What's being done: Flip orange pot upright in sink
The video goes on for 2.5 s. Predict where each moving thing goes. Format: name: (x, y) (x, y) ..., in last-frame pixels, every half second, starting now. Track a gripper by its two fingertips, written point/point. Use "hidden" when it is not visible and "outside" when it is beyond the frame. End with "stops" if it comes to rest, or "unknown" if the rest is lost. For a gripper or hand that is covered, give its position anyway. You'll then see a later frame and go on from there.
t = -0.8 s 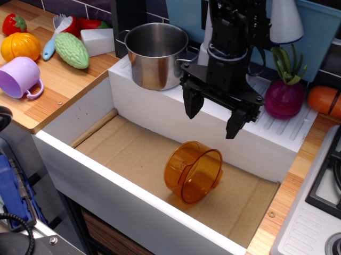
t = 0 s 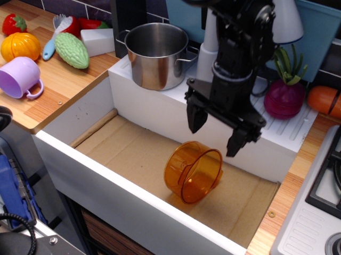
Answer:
orange translucent pot: (193, 172) (193, 172) (193, 172) (189, 168) (175, 181) (162, 181)
black robot gripper: (193, 133)/(230, 156) (195, 145)/(221, 163) (197, 157)/(211, 170) (187, 147)/(191, 151) (153, 157)/(157, 162) (140, 159)/(146, 168)

